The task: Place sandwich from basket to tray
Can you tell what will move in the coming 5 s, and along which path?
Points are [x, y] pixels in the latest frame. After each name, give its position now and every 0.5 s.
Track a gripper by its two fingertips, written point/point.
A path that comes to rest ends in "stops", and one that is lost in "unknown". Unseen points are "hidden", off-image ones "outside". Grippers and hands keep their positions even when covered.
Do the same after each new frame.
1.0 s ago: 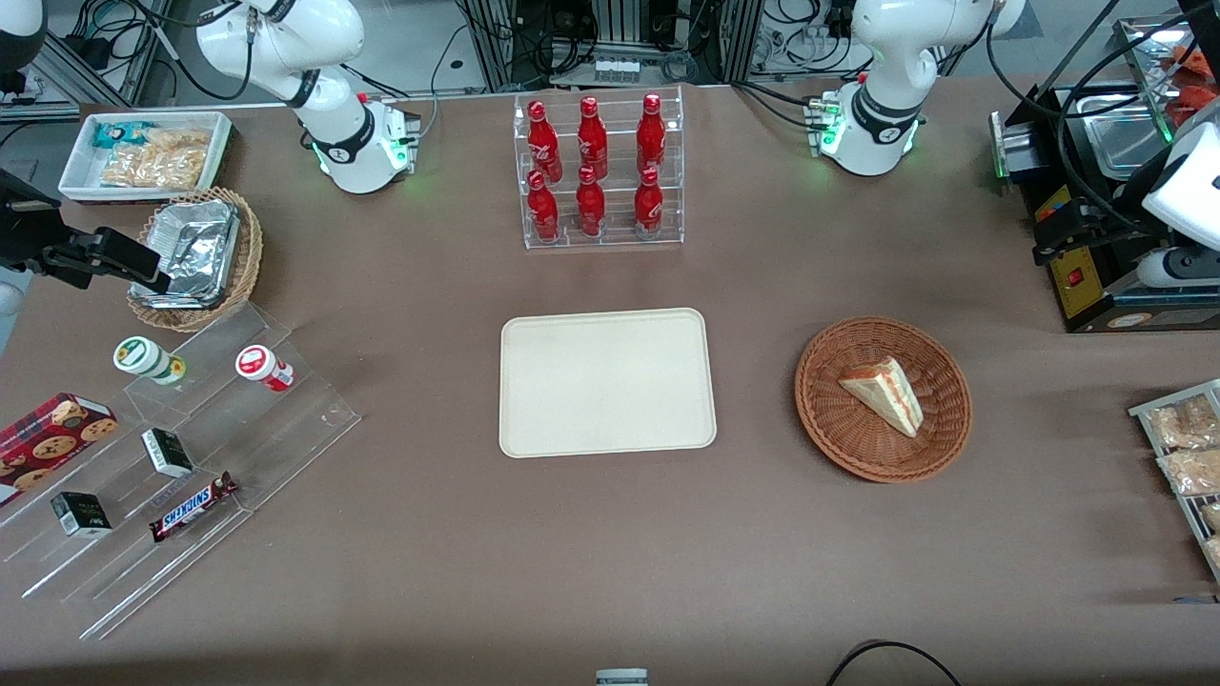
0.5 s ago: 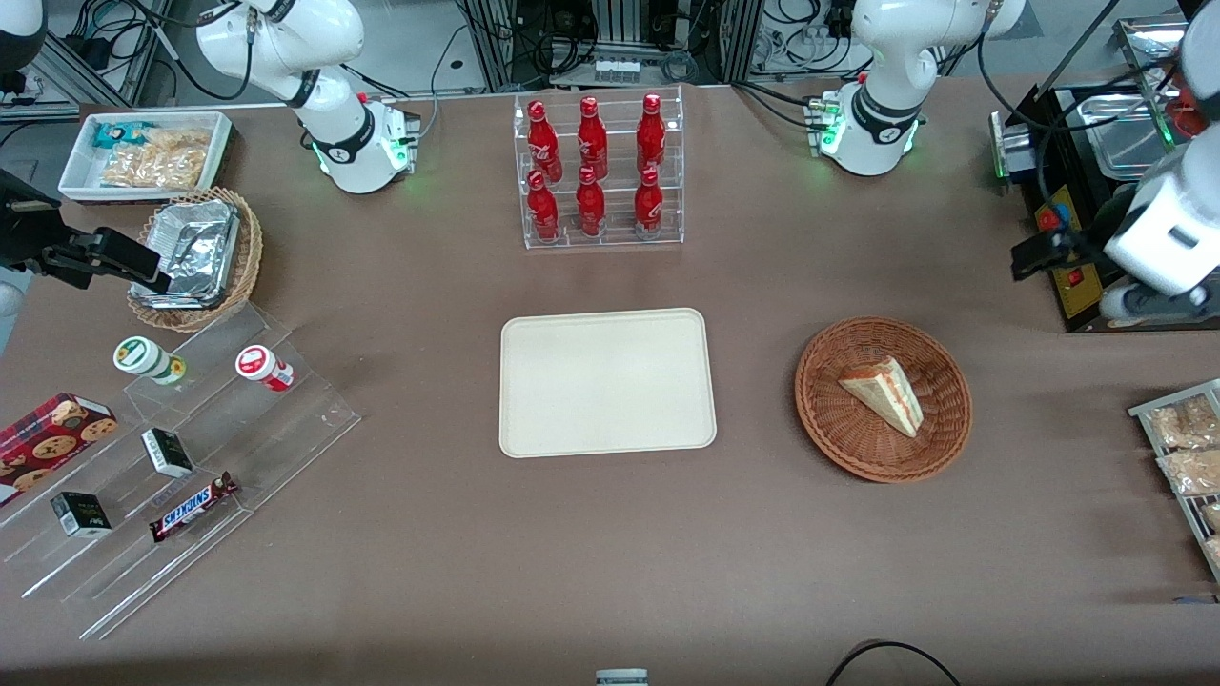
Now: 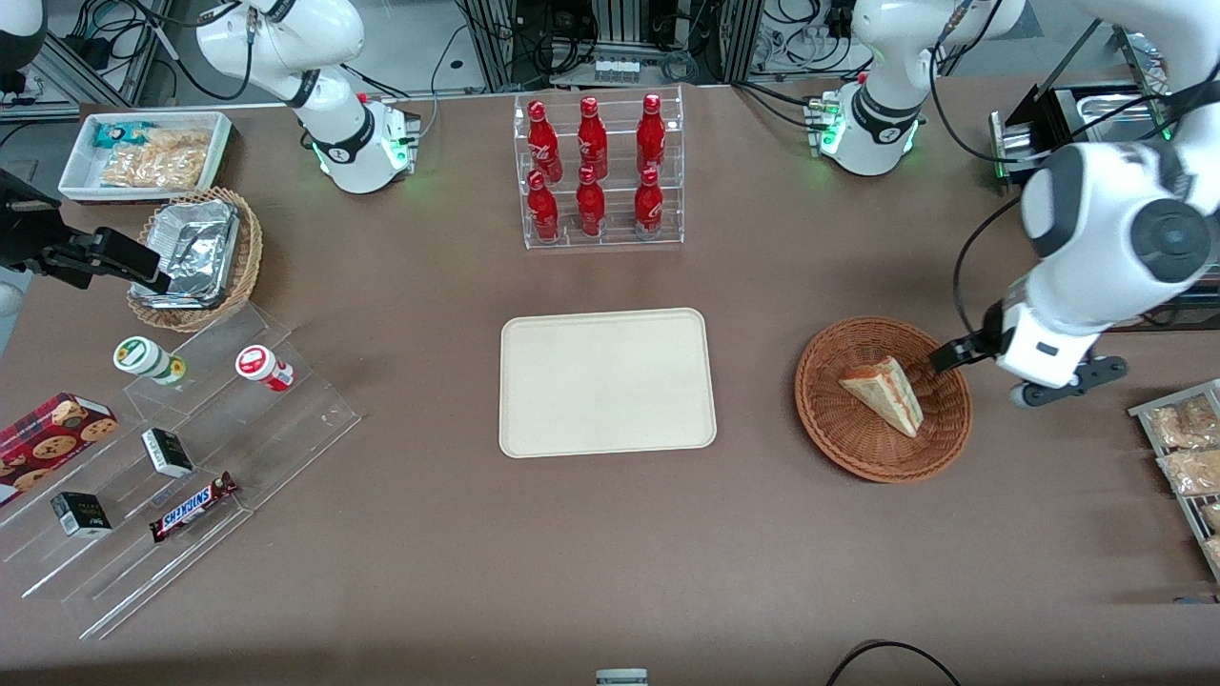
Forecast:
triangular sandwich: [884, 394] [884, 394] [885, 398] [886, 402] [894, 399] [837, 380] [717, 373] [640, 378] [620, 381] [615, 379] [610, 377]
gripper: [938, 367]/[994, 347] [886, 392]/[917, 356] [871, 391]/[900, 353] [874, 395]/[890, 372] [896, 387]/[902, 380] [825, 355]/[833, 349] [695, 335]/[703, 332] [629, 344]/[637, 343] [613, 355]/[619, 354] [603, 355]/[619, 355] [611, 349]/[665, 343]

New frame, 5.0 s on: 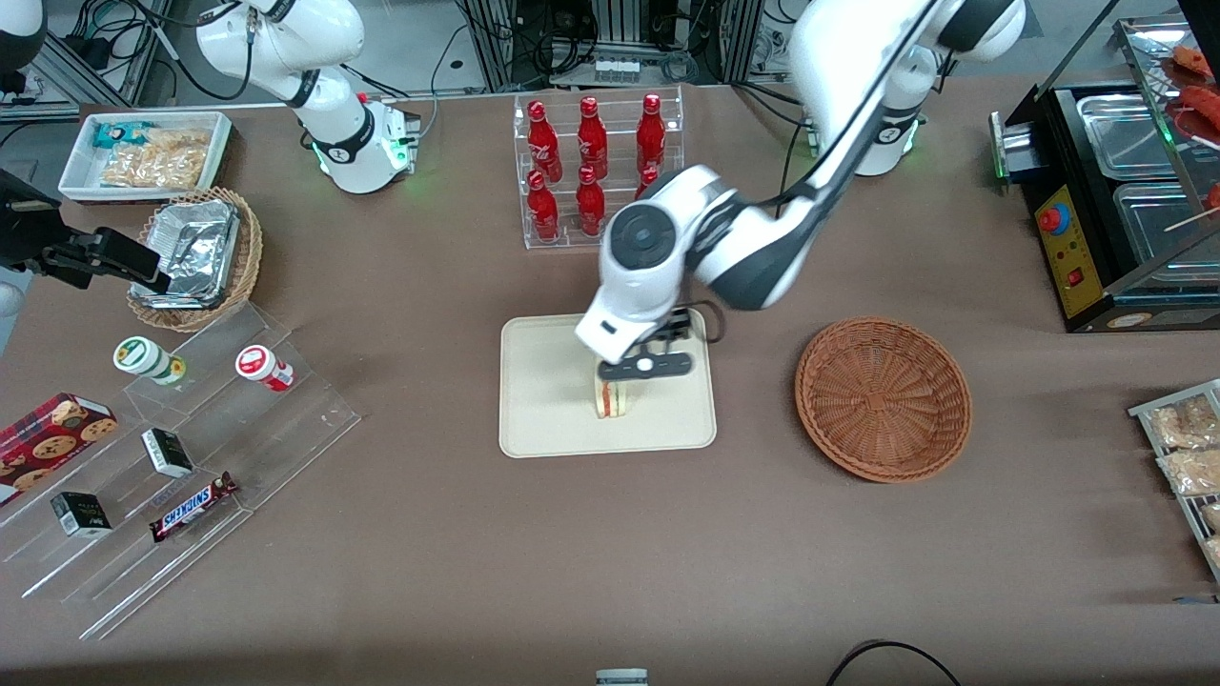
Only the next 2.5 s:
gripper: [614, 348]/[670, 342] [779, 308]/[846, 287] [939, 269]/[1011, 251] [984, 236]/[1059, 226] [1025, 258]/[1103, 251] [1043, 264]/[1125, 258]

